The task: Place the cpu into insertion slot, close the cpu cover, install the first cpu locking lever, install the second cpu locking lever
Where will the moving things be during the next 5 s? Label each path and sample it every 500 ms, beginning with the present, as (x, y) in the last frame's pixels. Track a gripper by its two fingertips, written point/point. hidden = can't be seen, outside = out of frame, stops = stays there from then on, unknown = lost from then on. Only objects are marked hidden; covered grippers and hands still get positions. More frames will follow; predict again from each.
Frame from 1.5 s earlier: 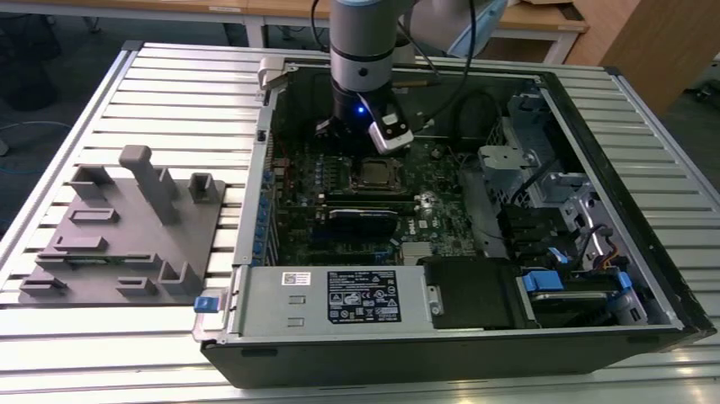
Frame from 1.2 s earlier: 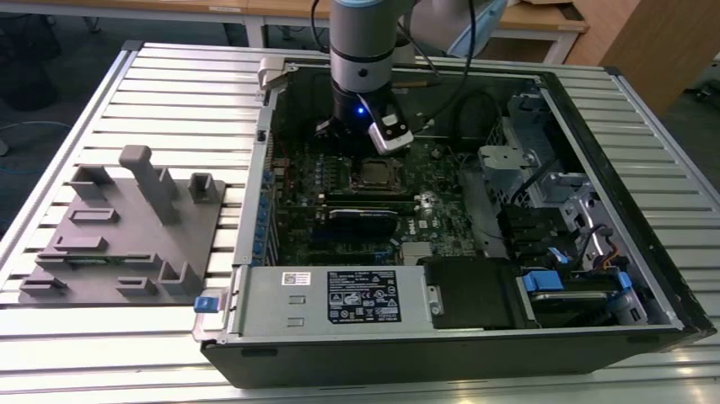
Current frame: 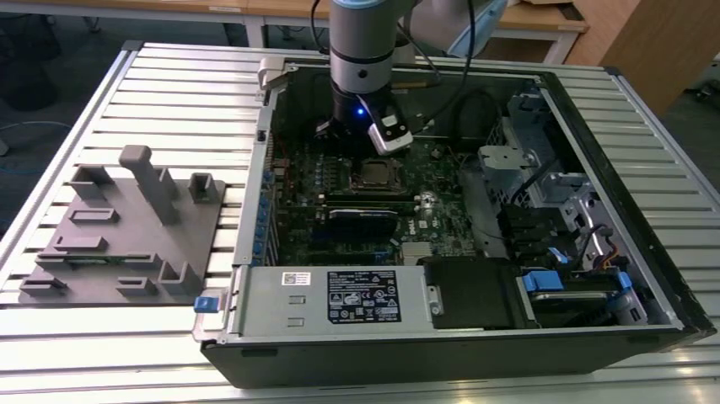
gripper: (357, 179)/(357, 179) (357, 179)/(357, 179) (357, 177)/(357, 177) (357, 173)/(357, 173) (358, 169)/(358, 169) (359, 168)/(358, 168) (364, 168)/(364, 168) (371, 168)/(371, 168) (377, 168)/(377, 168) stops

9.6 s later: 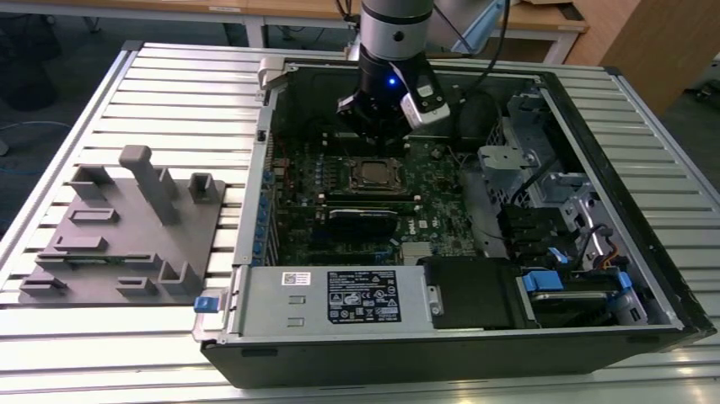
gripper: (378, 161)/(378, 161) (378, 161)/(378, 161) (378, 161)/(378, 161) (378, 161)/(377, 161) (373, 161)/(373, 161) (366, 161)/(366, 161) stops

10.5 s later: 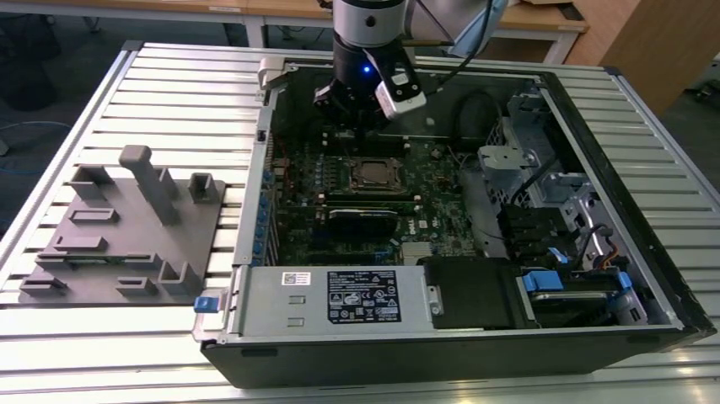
gripper: (359, 154)/(359, 154) (359, 154)/(359, 154) (359, 154)/(359, 154) (359, 153)/(359, 153) (359, 153)/(359, 153) (359, 152)/(359, 152) (357, 152)/(357, 152) (352, 152)/(351, 152) (345, 152)/(344, 152) (338, 153)/(338, 153) (336, 153)/(336, 153)

